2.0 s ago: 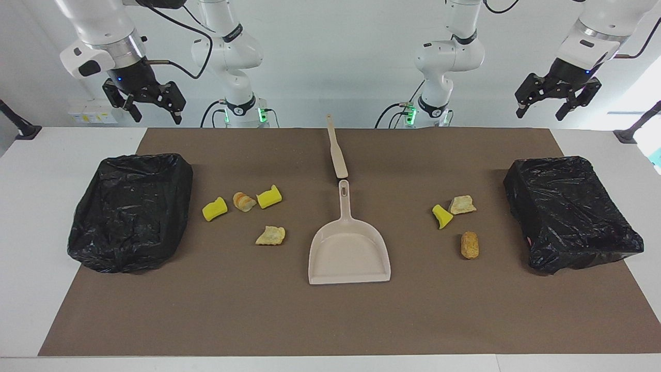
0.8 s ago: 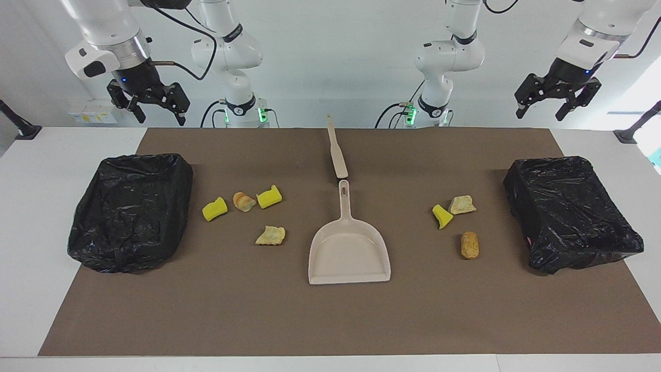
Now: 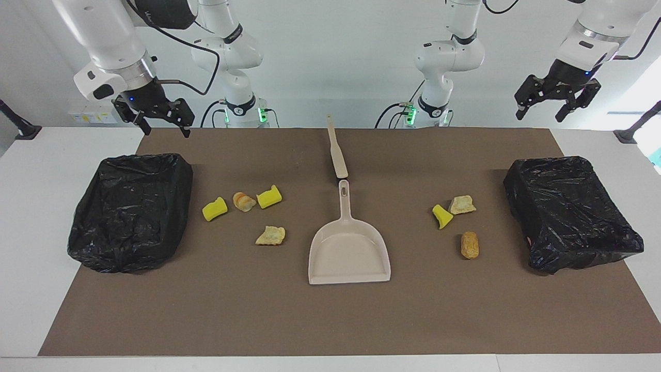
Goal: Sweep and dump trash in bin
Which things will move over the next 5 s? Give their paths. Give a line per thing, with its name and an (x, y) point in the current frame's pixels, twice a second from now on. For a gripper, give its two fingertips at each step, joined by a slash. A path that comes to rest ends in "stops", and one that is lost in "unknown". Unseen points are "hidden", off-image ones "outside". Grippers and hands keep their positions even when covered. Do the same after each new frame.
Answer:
beige dustpan: (349, 245) (349, 245) (349, 245) (349, 245) (349, 245) (349, 245) (349, 245) (345, 242) (335, 238) (312, 235) (291, 227)
robot's left gripper: (521, 117)/(558, 119) (519, 119)/(556, 120) (519, 119)/(555, 120) (518, 118)/(554, 120) (516, 118)/(551, 120) (512, 119)/(548, 121) (504, 119)/(539, 121) (503, 120)/(538, 123) (486, 122)/(520, 125) (420, 122)/(452, 123) (363, 122)/(392, 122)
robot's right gripper: (157, 142)/(193, 144) (181, 169)/(216, 168) (225, 191)/(259, 189) (276, 198)/(309, 197) (319, 212)/(350, 211) (332, 214)/(361, 214) (330, 207)/(356, 207) (334, 201)/(344, 201) (315, 196)/(325, 194) (279, 195)/(289, 190) (248, 195)/(257, 188)

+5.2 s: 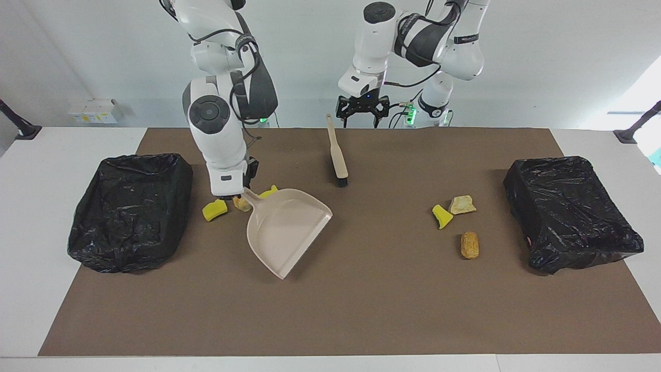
beige dustpan: (283, 224) (279, 215) (280, 208) (281, 208) (281, 208) (288, 207) (309, 206) (319, 206) (322, 206) stops
beige hand brush: (337, 155) (337, 155) (337, 155) (337, 155) (339, 155) (358, 158) (432, 175) (495, 195) (497, 203) (473, 206) (449, 204)
yellow sponge piece: (442, 216) (442, 216) (442, 216) (442, 216) (442, 216) (442, 216) (442, 216) (442, 216) (438, 216) (431, 215) (408, 213)
pale pastry piece: (462, 205) (462, 205) (462, 205) (462, 205) (462, 205) (462, 205) (462, 205) (462, 205) (458, 205) (451, 207) (426, 204)
robot's left gripper: (346, 126)/(374, 126) (322, 135)/(347, 134) (318, 136)/(341, 135) (321, 139)/(343, 137) (332, 139)/(338, 139) (355, 138)/(362, 137) (422, 148)/(430, 147) (486, 174)/(494, 173) (484, 188)/(492, 187) (461, 187)/(468, 186) (418, 186)/(425, 185)
robot's right gripper: (238, 196)/(246, 188) (229, 194)/(234, 185) (233, 198)/(236, 190) (236, 199)/(238, 190) (235, 198)/(238, 190) (246, 199)/(248, 191) (272, 202)/(273, 194) (277, 203)/(278, 195) (281, 203)/(282, 195) stops

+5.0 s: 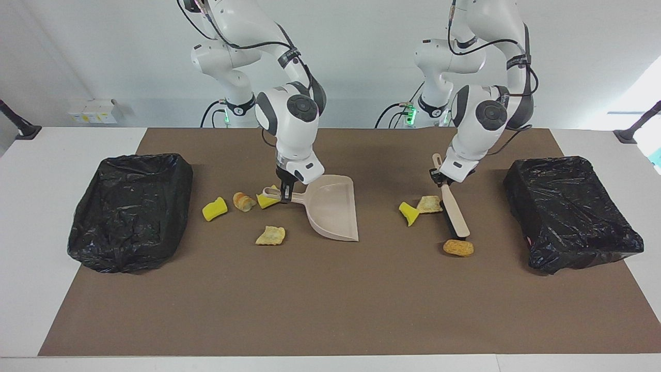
beige hand brush: (452, 205) (404, 203) (375, 195) (382, 186) (394, 163) (372, 174) (360, 187) (393, 198) (460, 216) (475, 225) (462, 229)
yellow sponge piece: (409, 213) (388, 215) (364, 212) (365, 217) (370, 216) (363, 219) (351, 222) stops
pale pastry piece: (430, 205) (385, 192) (368, 186) (372, 185) (371, 186) (358, 194) (343, 202) stops
robot's left gripper: (422, 186)/(429, 185) (380, 178)/(387, 178) (360, 174)/(367, 174) (387, 151)/(394, 149) (371, 143)/(377, 141) (356, 162)/(362, 161) (350, 167)/(357, 168) (373, 160)/(380, 160) (440, 180)/(448, 179) (482, 216)/(491, 216) (458, 207)/(466, 208)

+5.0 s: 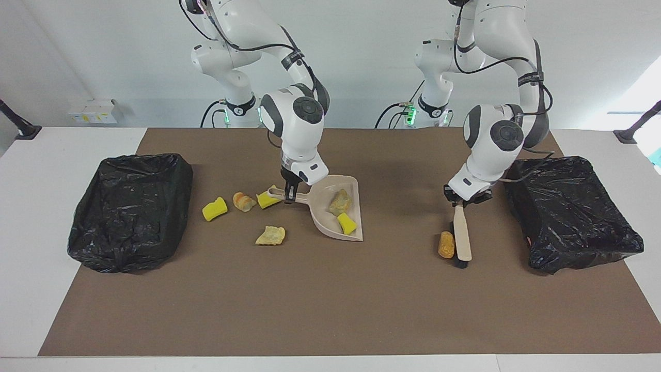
beige dustpan: (329, 206) (329, 206) (329, 206) (329, 206) (323, 205) (305, 198) (263, 187) (195, 174) (139, 170) (100, 172) (101, 174)
beige hand brush: (461, 229) (409, 213) (374, 197) (368, 192) (378, 178) (385, 159) (362, 157) (346, 160) stops
yellow sponge piece: (347, 223) (347, 223) (344, 223) (337, 223) (327, 219) (308, 213) (267, 204) (197, 192) (138, 188) (100, 189) (112, 193)
pale pastry piece: (340, 203) (340, 203) (339, 202) (336, 201) (328, 196) (310, 189) (269, 178) (204, 163) (149, 160) (112, 164) (141, 177)
golden-brown nugget: (446, 245) (395, 229) (358, 215) (349, 213) (340, 210) (324, 204) (284, 193) (216, 179) (160, 176) (122, 181) (156, 198)
robot's left gripper: (455, 206)/(463, 207) (403, 188)/(410, 189) (365, 169)/(372, 171) (361, 166)/(368, 167) (387, 150)/(395, 150) (372, 132)/(379, 131) (340, 136)/(347, 136) (340, 141)/(347, 141) (340, 145)/(347, 144) (336, 146)/(350, 145) (334, 148)/(358, 147)
robot's right gripper: (288, 203)/(289, 195) (288, 203)/(289, 195) (288, 203)/(289, 195) (287, 203)/(288, 195) (279, 200)/(281, 192) (251, 190)/(253, 182) (197, 182)/(200, 173) (136, 167)/(140, 158) (63, 157)/(69, 148) (30, 156)/(36, 147) (36, 155)/(41, 145)

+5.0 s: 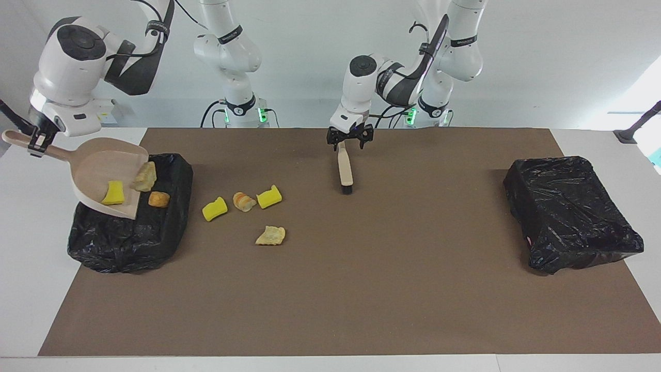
beige dustpan: (101, 174) (101, 174) (87, 170) (77, 166) (81, 167) (81, 164) (80, 160) (118, 171) (164, 188) (231, 209) (269, 220)
yellow sponge piece: (114, 193) (114, 193) (102, 191) (95, 189) (102, 192) (113, 198) (123, 205) (118, 209) stops
pale pastry piece: (144, 178) (157, 184) (158, 187) (158, 188) (158, 188) (158, 188) (158, 188) (158, 188) hidden (158, 188) (158, 188)
robot's left gripper: (335, 150)/(359, 148) (367, 172)/(392, 168) (417, 171)/(444, 167) (457, 170)/(483, 167) (485, 168)/(512, 167) (516, 156)/(547, 156) (515, 132)/(549, 134) (512, 130)/(548, 131) (505, 133)/(538, 134) stops
robot's right gripper: (36, 154)/(41, 145) (32, 150)/(36, 140) (14, 141)/(19, 132) (8, 132)/(14, 123) (20, 126)/(25, 117) (38, 137)/(42, 128) (28, 126)/(32, 117) (65, 142)/(71, 134) (115, 154)/(123, 148) (196, 172)/(205, 167) (254, 177)/(265, 174)

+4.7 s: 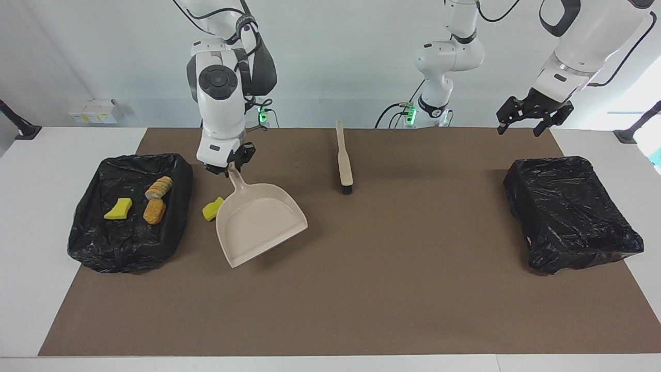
beige dustpan: (257, 217) (281, 222) (317, 232) (337, 240) stops
beige hand brush: (344, 161) (344, 161) (344, 161) (344, 161) (344, 161) (344, 161) (344, 161) (344, 161) (344, 161) (342, 160) (331, 157)
robot's left gripper: (502, 132)/(535, 133) (499, 131)/(532, 133) (498, 132)/(531, 134) (503, 131)/(536, 133) (506, 129)/(540, 131) (506, 130)/(540, 131) (505, 130)/(539, 131) (504, 131)/(538, 132) (469, 157)/(503, 157) (438, 173)/(471, 175) (433, 180)/(467, 182)
robot's right gripper: (228, 175)/(237, 171) (282, 180)/(292, 179) (320, 193)/(330, 192) (332, 200)/(342, 200) (324, 193)/(353, 192) (310, 165)/(339, 164) (325, 144)/(352, 143) (326, 138)/(350, 137) (332, 141)/(347, 141) (337, 140)/(345, 140) (327, 131)/(334, 131)

